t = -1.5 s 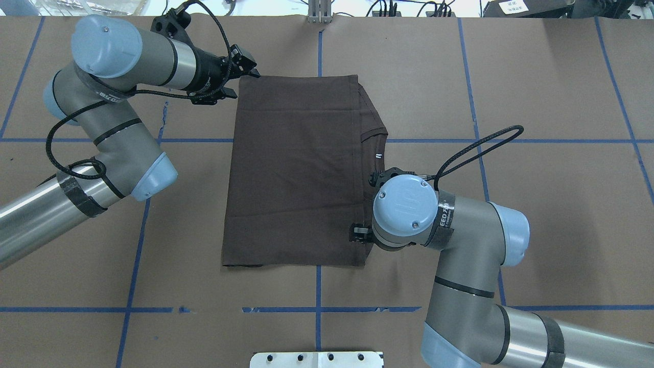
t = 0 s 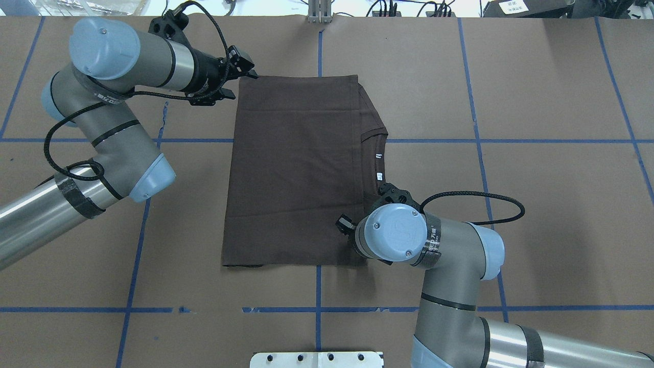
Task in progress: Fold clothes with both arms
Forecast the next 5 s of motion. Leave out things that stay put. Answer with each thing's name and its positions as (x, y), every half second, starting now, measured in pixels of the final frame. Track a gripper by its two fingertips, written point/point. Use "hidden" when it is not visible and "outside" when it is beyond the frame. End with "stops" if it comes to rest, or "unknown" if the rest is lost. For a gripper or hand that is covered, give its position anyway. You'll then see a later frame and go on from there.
dark brown T-shirt: (301, 171) (301, 171) (301, 171) (301, 171) (302, 172) (304, 173) (306, 177) (311, 183) stops
robot's left gripper: (234, 94)/(255, 75) (234, 94)/(255, 75) (234, 94)/(255, 75) (234, 94)/(255, 75) (234, 94)/(255, 75) (234, 93)/(255, 74) (227, 130)/(247, 108) (230, 224)/(251, 205) (233, 266)/(255, 247) (234, 283)/(257, 264) (239, 286)/(258, 271)
robot's right gripper: (352, 237)/(366, 247) (355, 240)/(363, 246) (351, 237)/(376, 255) (354, 242)/(373, 255) (355, 247)/(368, 257) (359, 251)/(361, 252) (361, 249)/(363, 251) (368, 250)/(370, 251) stops

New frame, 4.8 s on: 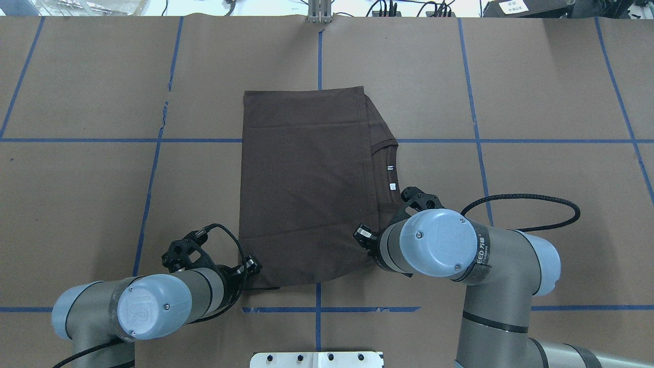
dark brown T-shirt: (313, 187) (313, 187) (316, 198) (327, 216) (329, 193) (328, 180) (327, 168) stops
robot's left gripper: (238, 285)/(258, 269) (249, 283)/(255, 278) (263, 286)/(264, 285) (270, 292)/(271, 291) (253, 214)/(254, 213) (253, 148)/(254, 148) (243, 99)/(249, 96) (215, 88)/(248, 74) (238, 121)/(270, 104) (286, 158)/(289, 158) (281, 127)/(281, 127)
robot's right gripper: (372, 252)/(374, 253) (370, 252)/(372, 253) (370, 259)/(372, 260) (390, 285)/(392, 287) (387, 207)/(388, 208) (368, 137)/(370, 139) (361, 90)/(374, 99) (383, 51)/(414, 69) (402, 39)/(433, 56) (404, 36)/(436, 54) (407, 39)/(438, 56)

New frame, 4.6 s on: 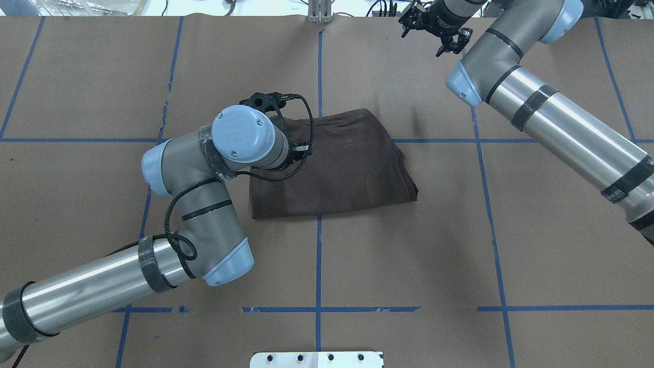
robot's left gripper: (289, 159)/(290, 158) (277, 118)/(277, 118) (228, 40)/(228, 40) (125, 8)/(125, 8) outside outside outside outside outside outside outside
robot's right gripper: (404, 36)/(436, 54) (407, 39)/(439, 57) (414, 39)/(446, 57) (462, 33)/(495, 46) (551, 25)/(588, 26) (574, 27)/(610, 27) (603, 34)/(640, 34) (607, 55)/(643, 53) (605, 53)/(642, 49) (613, 60)/(651, 54) (609, 59)/(647, 53)

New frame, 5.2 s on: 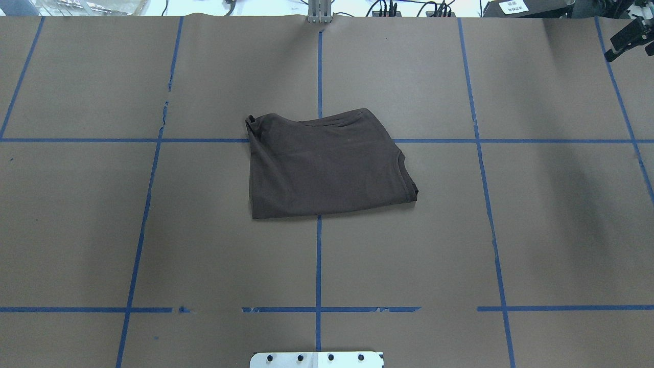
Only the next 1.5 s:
robot's left gripper: outside outside outside/(2, 64) outside

